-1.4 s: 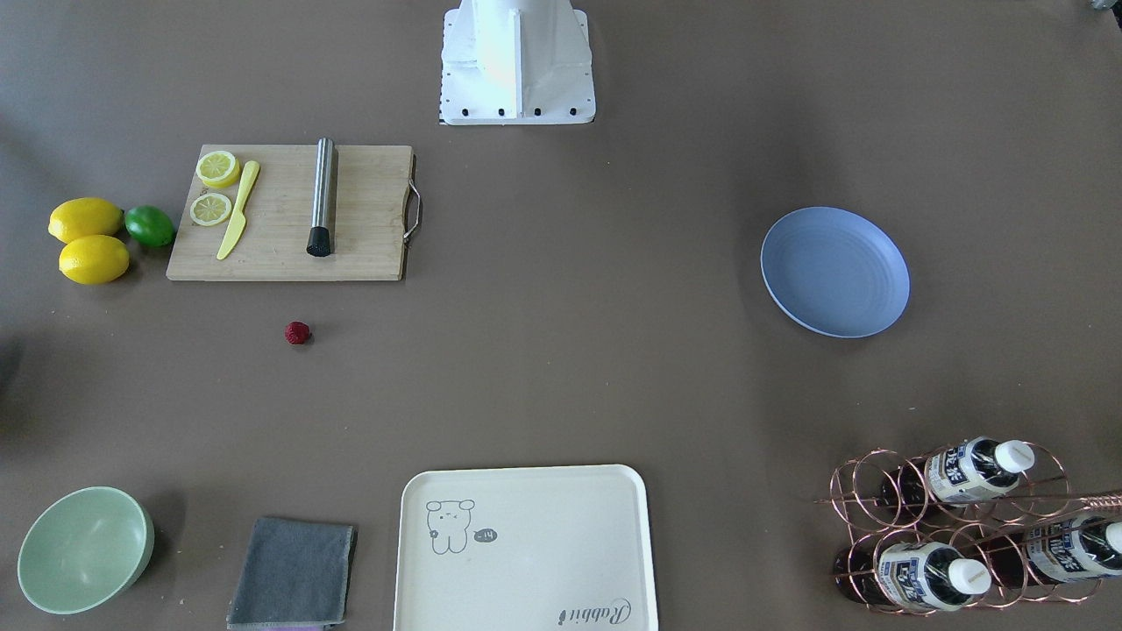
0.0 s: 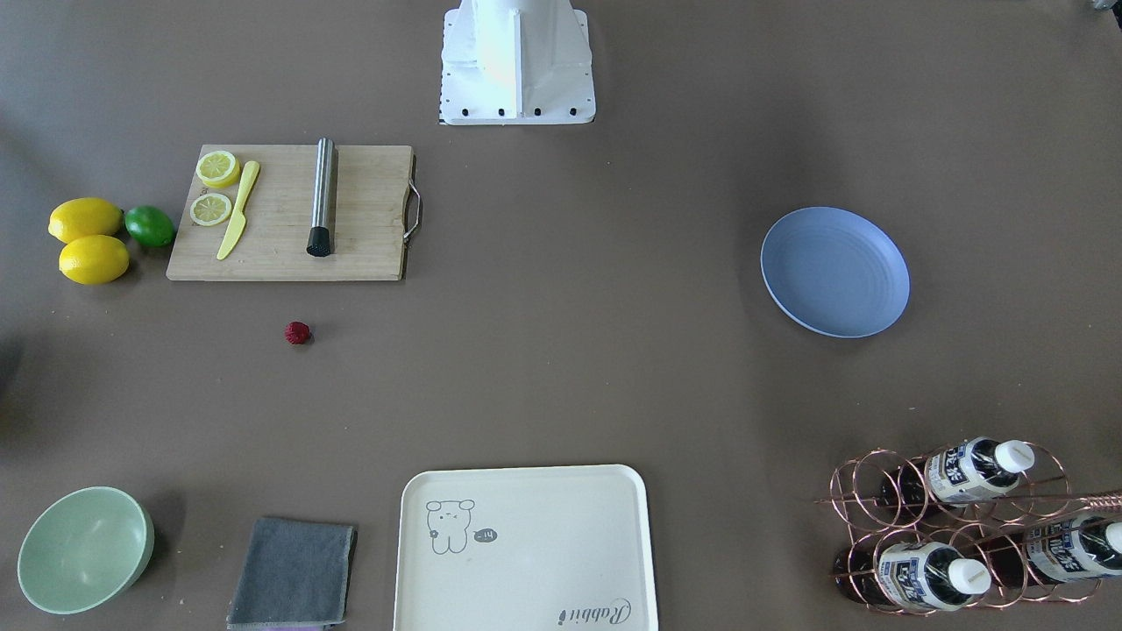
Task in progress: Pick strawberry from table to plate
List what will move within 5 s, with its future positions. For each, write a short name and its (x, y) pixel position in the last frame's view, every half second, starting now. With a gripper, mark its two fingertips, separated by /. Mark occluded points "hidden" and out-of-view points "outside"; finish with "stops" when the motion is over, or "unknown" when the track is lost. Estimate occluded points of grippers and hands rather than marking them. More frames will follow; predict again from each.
robot's left gripper: outside outside outside outside outside/(1093, 213) (1039, 264)/(982, 252) (964, 285)/(913, 274) (937, 289)/(887, 278) (923, 287)/(878, 276) (895, 283)/(884, 280) (891, 272)/(888, 271)

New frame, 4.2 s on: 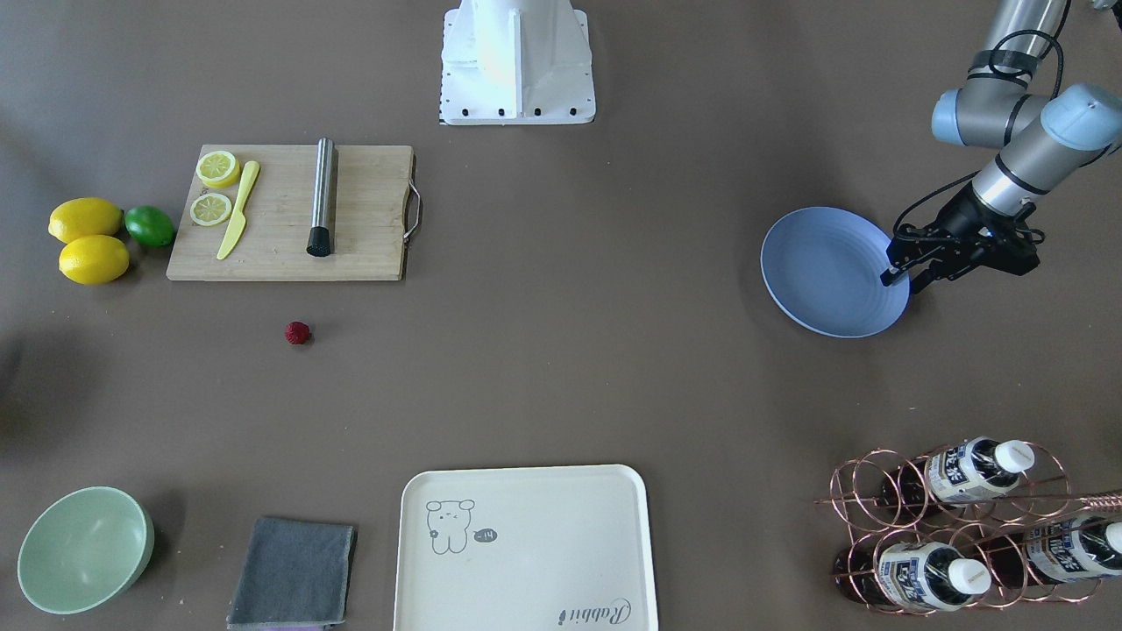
blue plate: (835, 272) (823, 271) (811, 270) (720, 269) (603, 267) (538, 269) (527, 273) (515, 277) stops
robot's left gripper: (912, 288)/(880, 280) (888, 274)/(883, 273) (883, 274)/(880, 273) (807, 287)/(804, 286) (672, 276)/(669, 276) (590, 262)/(587, 262) (576, 266)/(573, 266) (581, 268)/(578, 268) (600, 265)/(573, 264) (621, 261)/(570, 258) (628, 259)/(577, 256)
robot's right gripper: outside outside outside outside (99, 340)/(26, 341) (190, 346)/(121, 343) (247, 341)/(180, 339) (265, 335)/(200, 332) (282, 330)/(218, 327) (306, 325)/(243, 323) (322, 327)/(260, 325)

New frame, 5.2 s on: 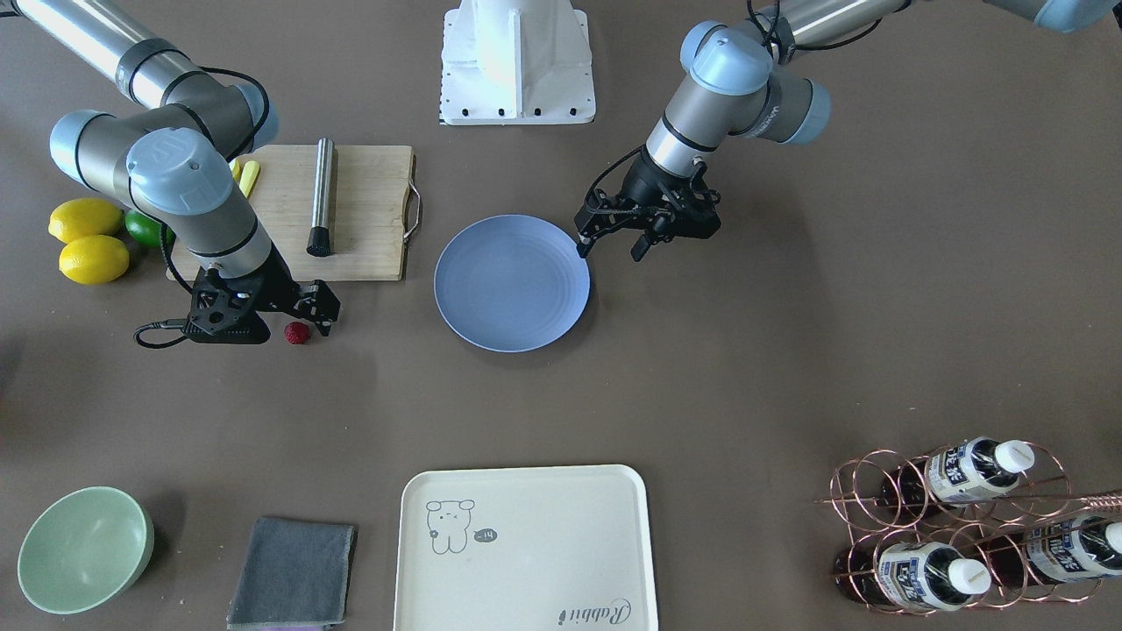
red strawberry: (298, 333) (305, 332) (312, 332) (318, 331) (393, 305) (461, 286) (488, 280) (502, 276) stops
robot's left gripper: (629, 259)/(578, 256) (629, 259)/(579, 256) (631, 259)/(581, 256) (668, 272)/(615, 265) (793, 296)/(733, 280) (912, 291)/(848, 276) (1003, 277)/(939, 259) (1060, 270)/(992, 251) (1075, 269)/(1006, 250) (1076, 268)/(1007, 250) outside/(1055, 233)
robot's right gripper: (324, 331)/(262, 330) (321, 334)/(263, 332) (309, 337)/(287, 336) (329, 336)/(307, 336) (410, 313)/(388, 312) (477, 287)/(455, 287) (513, 285)/(491, 286) (519, 280)/(499, 281) (532, 276)/(498, 278) (541, 268)/(481, 270) (446, 258)/(380, 260)

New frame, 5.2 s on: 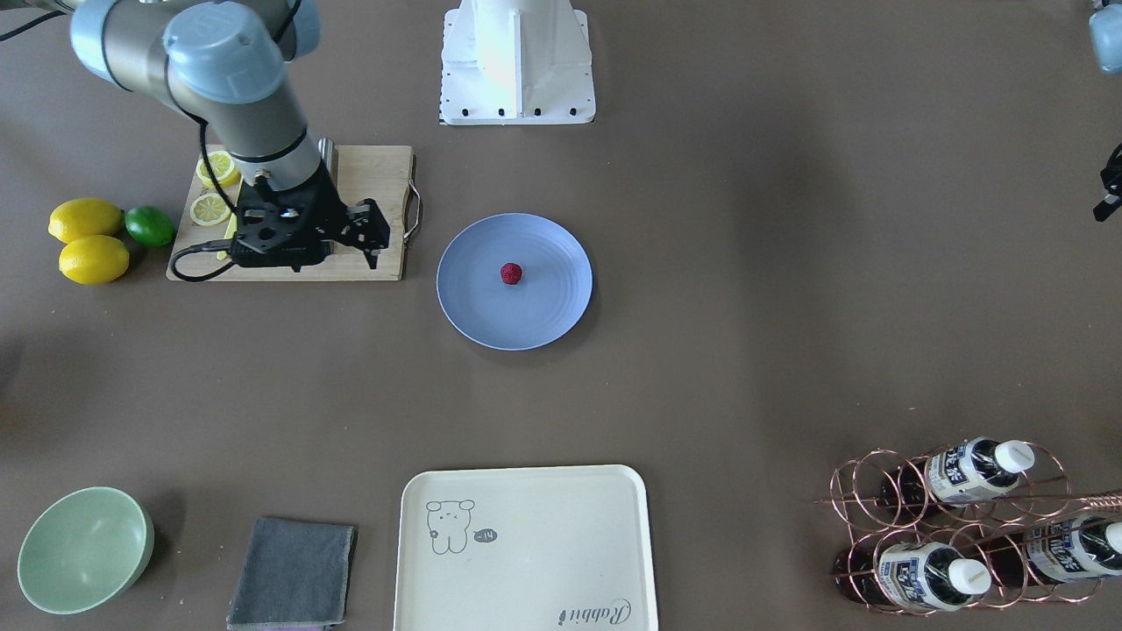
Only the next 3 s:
robot's left gripper: outside/(1094, 219) outside outside outside outside outside outside
robot's right gripper: (376, 265)/(307, 267) (121, 289)/(39, 299) outside outside stops

